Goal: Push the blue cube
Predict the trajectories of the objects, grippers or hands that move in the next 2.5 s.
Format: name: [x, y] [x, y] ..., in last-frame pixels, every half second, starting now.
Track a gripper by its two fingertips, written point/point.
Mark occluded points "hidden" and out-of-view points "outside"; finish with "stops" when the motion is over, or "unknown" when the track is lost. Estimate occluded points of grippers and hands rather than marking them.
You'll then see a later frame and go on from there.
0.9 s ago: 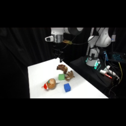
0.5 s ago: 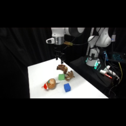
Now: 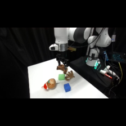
black two-finger robot gripper: [59, 65]/[65, 68] [61, 73]/[63, 74] [64, 79]/[64, 80] [66, 83]/[66, 83] [67, 83]/[68, 83] [68, 82]/[69, 83]

